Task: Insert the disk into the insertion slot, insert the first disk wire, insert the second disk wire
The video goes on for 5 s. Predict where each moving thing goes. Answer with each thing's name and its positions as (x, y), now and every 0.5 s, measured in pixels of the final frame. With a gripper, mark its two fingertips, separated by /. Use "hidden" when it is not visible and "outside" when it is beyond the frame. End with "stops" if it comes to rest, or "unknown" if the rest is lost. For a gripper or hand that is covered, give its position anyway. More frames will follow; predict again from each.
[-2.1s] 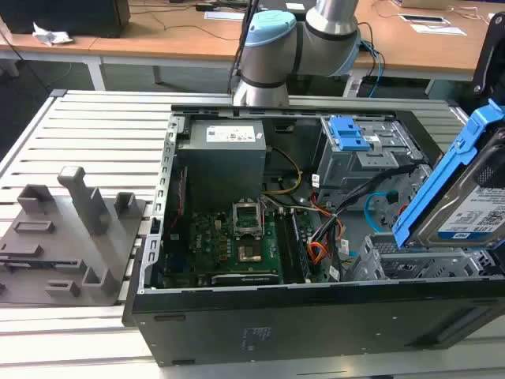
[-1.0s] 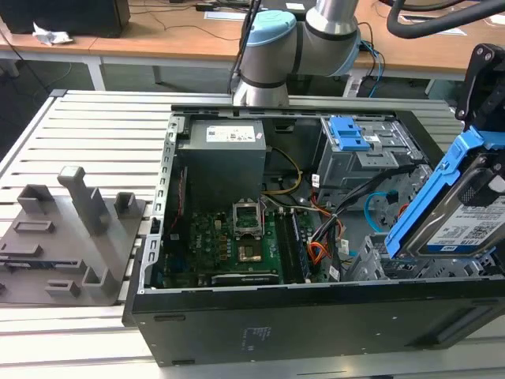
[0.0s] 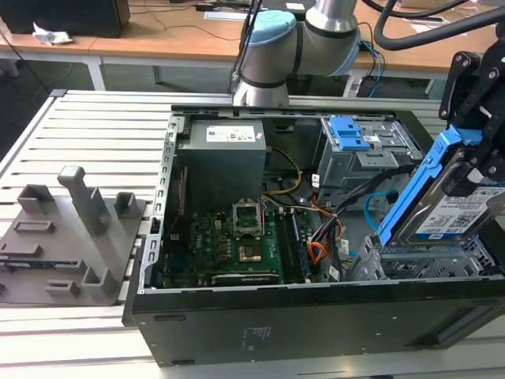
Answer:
hard disk in blue caddy: (462, 191) (456, 197) (452, 201) (449, 204) (445, 209) (442, 213) (436, 221) (424, 235) (408, 254) (399, 265) (399, 265)
gripper: (441, 170)/(455, 190) (436, 176)/(449, 196) (432, 181)/(444, 200) (428, 187)/(440, 206) (424, 191)/(436, 211) (422, 196)/(433, 215) (419, 200)/(430, 219) (418, 200)/(430, 220) (417, 198)/(431, 222) (423, 210)/(424, 211) (423, 210)/(423, 211)

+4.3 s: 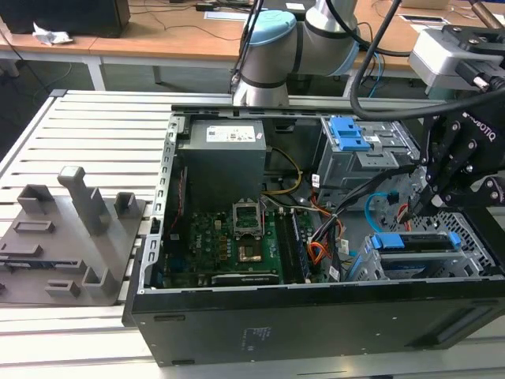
gripper: (420, 205)/(427, 216) (423, 210)/(423, 211) (424, 210)/(424, 211) (433, 209)/(433, 209) (429, 215)/(429, 215) (426, 218)/(427, 218) (422, 223)/(423, 223) (417, 230)/(418, 230) stops

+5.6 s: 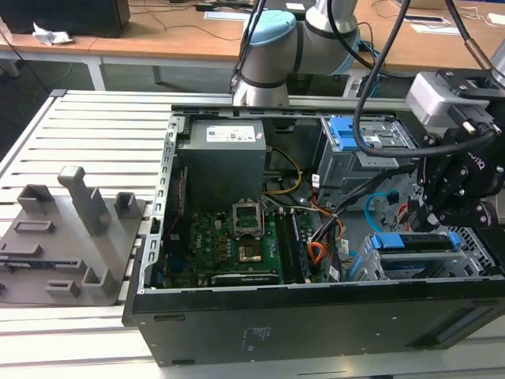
gripper: (420, 226)/(420, 227) (427, 217)/(427, 218) (427, 216)/(428, 217) (425, 211)/(431, 222) (421, 202)/(437, 229) (420, 195)/(436, 220) (416, 184)/(430, 208) (416, 186)/(430, 209) (413, 190)/(426, 214) (415, 193)/(428, 216) (413, 196)/(426, 219)

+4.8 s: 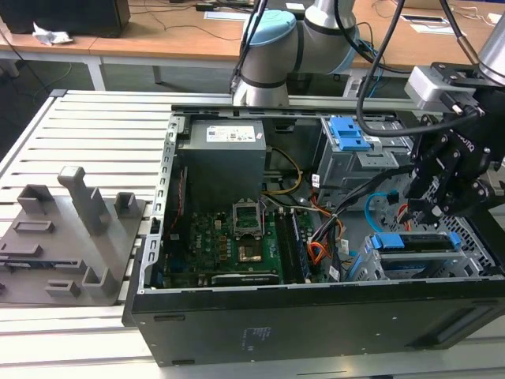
red-orange disk wire: (406, 216) (406, 216) (406, 217) (406, 217) (406, 218) (407, 220) (409, 222) (412, 225) stops
gripper: (413, 196)/(426, 219) (413, 197)/(426, 219) (418, 206)/(420, 211) (417, 206)/(421, 211) (419, 209)/(425, 219) (421, 213)/(426, 220) (423, 215)/(426, 219) (429, 222)/(432, 228) (429, 229)/(432, 234) stops

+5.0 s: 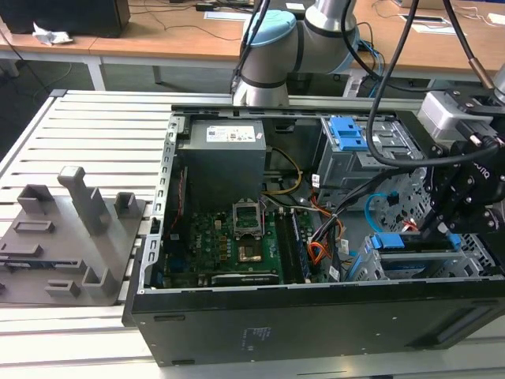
gripper: (428, 230)/(431, 235) (429, 227)/(432, 232) (431, 226)/(434, 232) (429, 227)/(432, 232) (430, 227)/(433, 232) (430, 228)/(433, 233) (431, 229)/(434, 234) (431, 229)/(434, 235) (431, 229)/(434, 235) (434, 222)/(440, 231) (442, 214)/(446, 221)

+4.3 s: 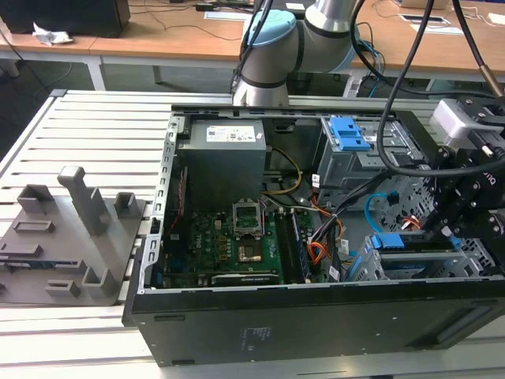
gripper: (431, 227)/(436, 236) (439, 215)/(445, 225) (446, 214)/(446, 215) (449, 210)/(450, 210) (451, 208)/(452, 208) (451, 207)/(452, 208) (444, 208)/(445, 208) (427, 208)/(427, 209) (418, 209)/(418, 209) (418, 209)/(418, 210) (413, 199)/(424, 219)

